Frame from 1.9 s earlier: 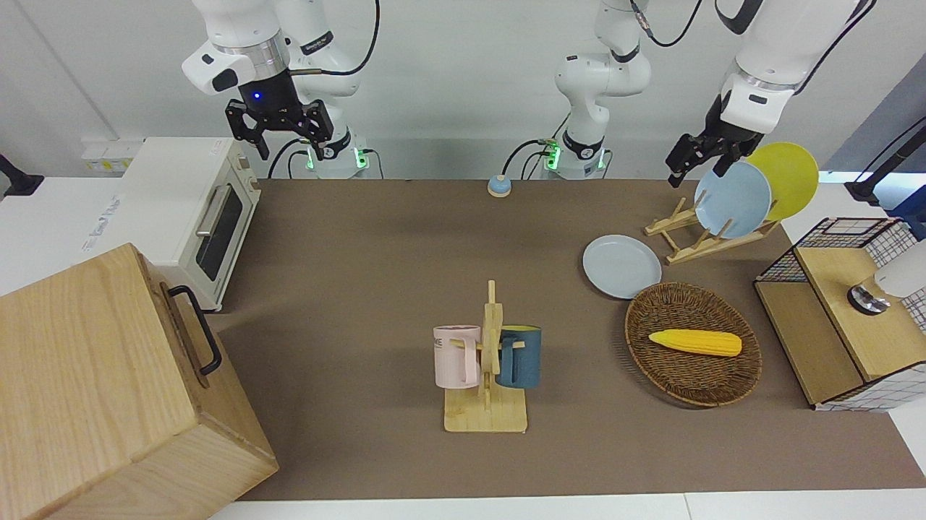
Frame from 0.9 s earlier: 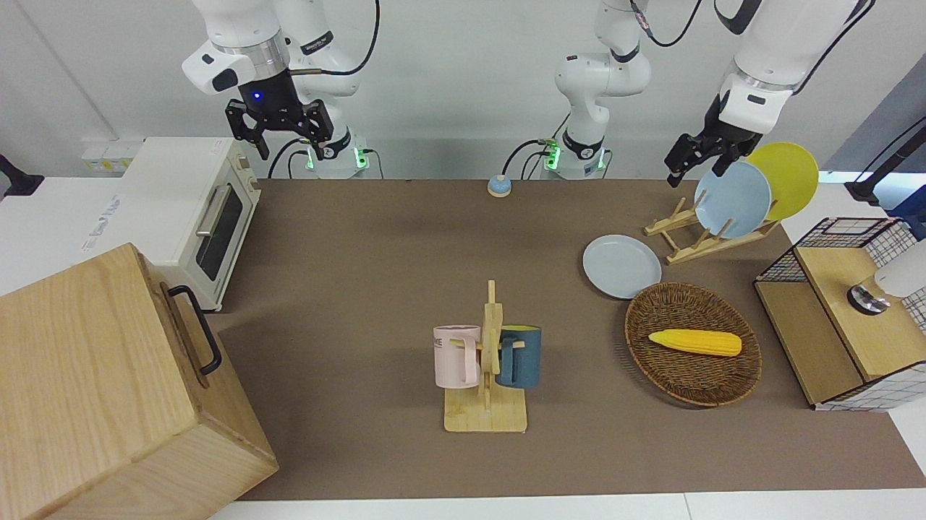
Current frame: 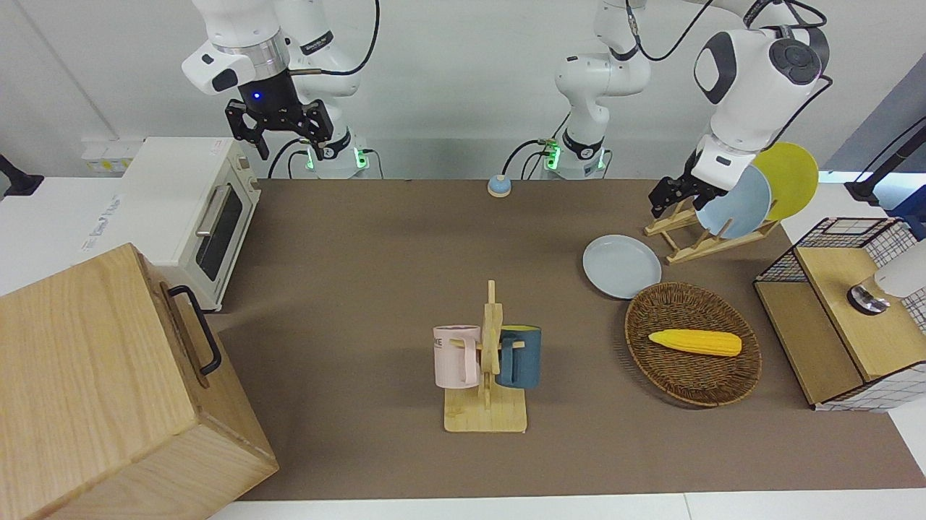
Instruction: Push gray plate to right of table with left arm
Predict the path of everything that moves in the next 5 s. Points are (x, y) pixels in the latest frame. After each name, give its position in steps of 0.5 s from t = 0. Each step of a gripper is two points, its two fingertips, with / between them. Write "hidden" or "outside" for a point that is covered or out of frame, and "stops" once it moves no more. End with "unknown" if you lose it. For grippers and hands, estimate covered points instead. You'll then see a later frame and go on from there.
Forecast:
gray plate: (622, 266) (622, 266) (622, 266) (622, 266) (622, 266) (622, 266) (621, 266) (620, 266) (615, 265) (610, 264) (583, 263)
robot's left gripper: (656, 214)/(694, 207) (649, 219)/(684, 212) (651, 232)/(680, 226) (643, 238)/(673, 231) (638, 241)/(665, 235) (638, 246)/(658, 241) (636, 254)/(652, 250) (640, 255)/(647, 254) (643, 255)/(645, 255) (638, 255)/(639, 255) (612, 256)/(613, 256)

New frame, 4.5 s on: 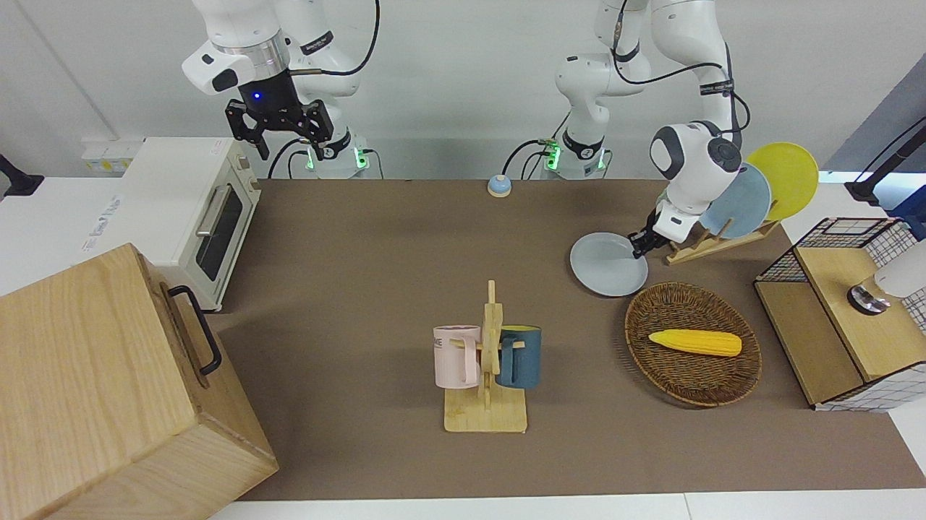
gray plate: (609, 264) (581, 263) (551, 263) (514, 261) (489, 259) (471, 258) (452, 259) (437, 262) (427, 263) stops
robot's left gripper: (636, 255)/(638, 255) (610, 256)/(611, 256) (579, 254)/(580, 254) (539, 250)/(540, 250) (516, 246)/(517, 246) (494, 242)/(495, 241) (479, 247)/(480, 246) (463, 248)/(464, 247) (455, 248)/(456, 247) (448, 251)/(460, 246) (451, 254)/(477, 241)

